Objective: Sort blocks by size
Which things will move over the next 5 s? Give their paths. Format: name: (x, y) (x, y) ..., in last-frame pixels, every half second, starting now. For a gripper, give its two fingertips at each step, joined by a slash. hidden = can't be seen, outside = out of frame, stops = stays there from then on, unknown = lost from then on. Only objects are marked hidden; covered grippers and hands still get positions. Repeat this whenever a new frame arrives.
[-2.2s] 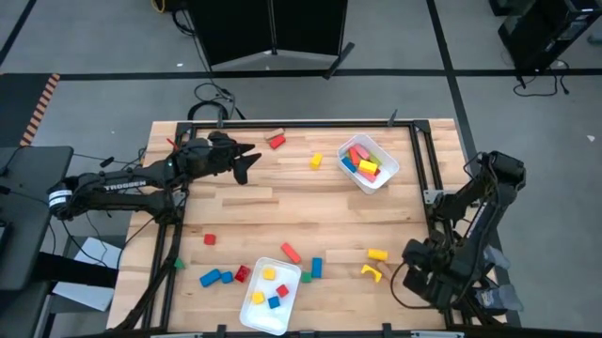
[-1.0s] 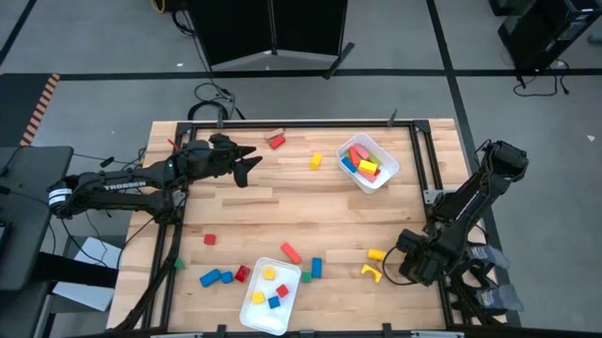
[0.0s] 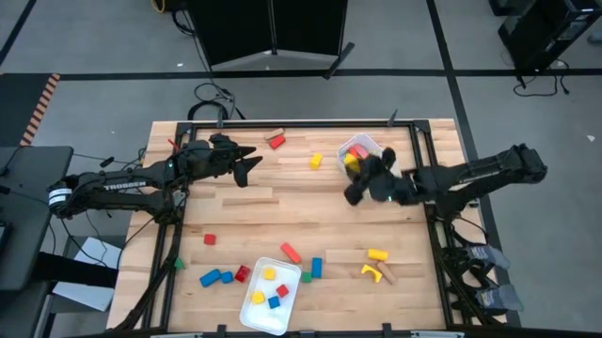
yellow rectangular block: (352, 161) (349, 147) (353, 143) (361, 143) (366, 143) (367, 143) (367, 143) (357, 150) stops
robot's left gripper: (256, 149)/(262, 157) (256, 153)/(262, 161) (256, 153)/(262, 161) (254, 151)/(261, 159) (253, 149)/(260, 157) (253, 149)/(260, 157) (253, 149)/(260, 157) (257, 159)/(262, 168) (219, 199)/(225, 210) (213, 224)/(212, 245) (211, 228)/(211, 248)
robot's right gripper: (346, 167)/(352, 161) (345, 150)/(351, 145) (347, 145)/(353, 142) (354, 145)/(361, 142) (361, 145)/(368, 144) (362, 145)/(368, 144) (362, 146)/(369, 144) (343, 154)/(359, 146) (332, 164)/(340, 151) stops

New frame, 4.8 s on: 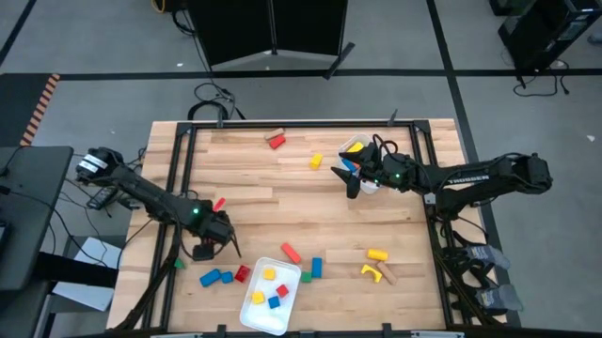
small red cube: hidden hidden (272, 206) (271, 231) (267, 270) (269, 290) stops
robot's left gripper: (208, 225)/(208, 246) (209, 231)/(210, 245) (239, 225)/(239, 233) (271, 242)/(266, 249) (266, 285)/(259, 291) (273, 283)/(258, 302) (274, 246)/(263, 268) (243, 172)/(245, 197) stops
robot's right gripper: (331, 168)/(339, 155) (331, 167)/(339, 154) (331, 158)/(339, 145) (331, 166)/(336, 147) (331, 159)/(337, 144) (329, 171)/(334, 155) (319, 171)/(326, 158) (299, 160)/(312, 153) (303, 163)/(317, 159) (309, 167)/(322, 165) (308, 164)/(321, 163)

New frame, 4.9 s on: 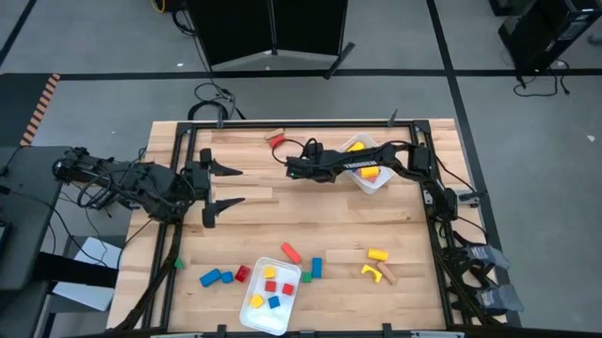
robot's left gripper: (243, 173)/(245, 198) (243, 173)/(245, 198) (243, 173)/(245, 198) (245, 173)/(249, 196) (258, 176)/(264, 197) (264, 159)/(273, 175) (250, 162)/(259, 177) (225, 200)/(231, 217) (199, 240)/(200, 260) (187, 257)/(186, 277) (182, 258)/(180, 278)
robot's right gripper: (309, 165)/(322, 163) (308, 166)/(321, 165) (311, 166)/(318, 165) (309, 153)/(317, 151) (356, 158)/(364, 155) (361, 163)/(379, 156) (347, 161)/(363, 151) (332, 159)/(346, 147) (326, 166)/(339, 153) (320, 174)/(332, 161) (318, 181)/(329, 167)

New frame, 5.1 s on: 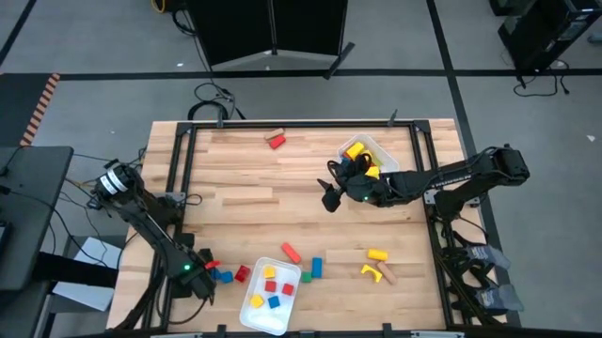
robot's left gripper: (180, 257)/(179, 277) (178, 258)/(177, 273) (177, 266)/(177, 274) (224, 269)/(223, 278) (275, 282)/(272, 291) (284, 279)/(279, 304) (283, 271)/(281, 299) (271, 257)/(269, 285) (258, 243)/(255, 270) (254, 236)/(250, 264) (252, 230)/(250, 257)
robot's right gripper: (318, 180)/(330, 166) (318, 181)/(330, 167) (318, 180)/(330, 167) (316, 179)/(328, 166) (311, 208)/(317, 191) (325, 251)/(327, 228) (328, 273)/(328, 249) (308, 294)/(308, 271) (306, 286)/(308, 264) (306, 283)/(307, 268) (308, 275)/(309, 266)

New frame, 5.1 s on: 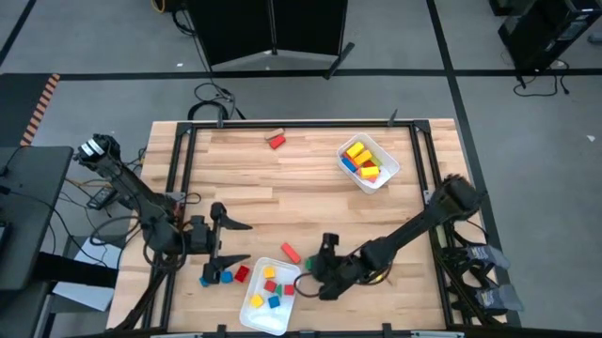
small green cube: (310, 264) (285, 274) stops
long blue block: (210, 277) (210, 277) (210, 277) (210, 277) hidden (210, 277) (210, 277) hidden hidden hidden (356, 150)
robot's left gripper: (252, 228)/(250, 256) (251, 223)/(250, 250) (251, 224)/(251, 250) (254, 220)/(257, 243) (233, 249)/(238, 268) (208, 273)/(214, 291) (206, 272)/(213, 289) (206, 277)/(209, 285) (235, 245)/(239, 253) (312, 169)/(315, 176) (354, 152)/(358, 157)
robot's right gripper: (310, 269)/(310, 260) (286, 281)/(285, 271) (276, 298)/(274, 272) (302, 249)/(308, 223) (333, 230)/(342, 209) (329, 229)/(338, 208) (328, 229)/(337, 208) (328, 229)/(336, 208) (332, 222)/(341, 200) (351, 210)/(361, 185) (352, 209)/(362, 184)

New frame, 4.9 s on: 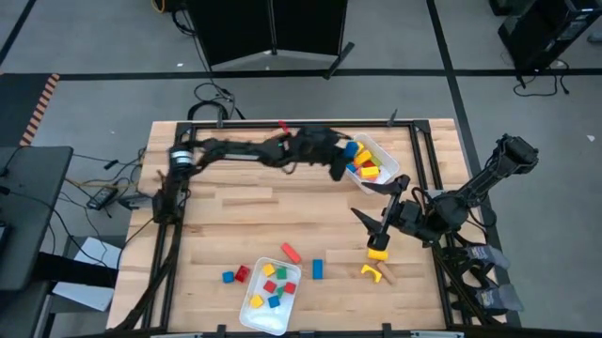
long blue block: (350, 151) (360, 149) (365, 164) stops
robot's left gripper: (349, 152)/(352, 158) (361, 150)/(365, 155) (351, 142)/(362, 155) (311, 151)/(316, 160) (266, 179)/(270, 191) (264, 196)/(265, 207) stops
robot's right gripper: (352, 209)/(362, 184) (352, 209)/(362, 184) (352, 210)/(362, 185) (352, 213)/(362, 188) (334, 211)/(344, 189) (338, 233)/(344, 214) (371, 263)/(375, 244) (374, 264)/(379, 245) (373, 262)/(377, 244) (372, 260)/(376, 245) (372, 254)/(374, 246)

